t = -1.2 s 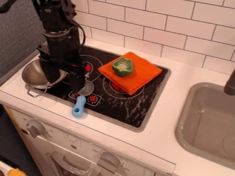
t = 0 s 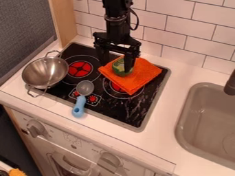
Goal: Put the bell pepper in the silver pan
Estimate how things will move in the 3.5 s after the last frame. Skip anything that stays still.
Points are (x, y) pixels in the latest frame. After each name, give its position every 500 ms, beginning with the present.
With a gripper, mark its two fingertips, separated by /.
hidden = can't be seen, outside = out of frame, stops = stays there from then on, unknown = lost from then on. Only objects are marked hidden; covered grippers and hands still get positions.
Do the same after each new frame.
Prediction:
green bell pepper half: (123, 67) (124, 66) (125, 66) (123, 61) (74, 61) (42, 69) (43, 74) (47, 76)
black robot gripper: (105, 65)/(127, 72) (108, 68)/(127, 74) (111, 72)/(127, 76) (110, 69)/(123, 72) (61, 70)/(76, 73) (29, 77)/(43, 80) (28, 70)/(48, 75) (31, 62)/(57, 69)

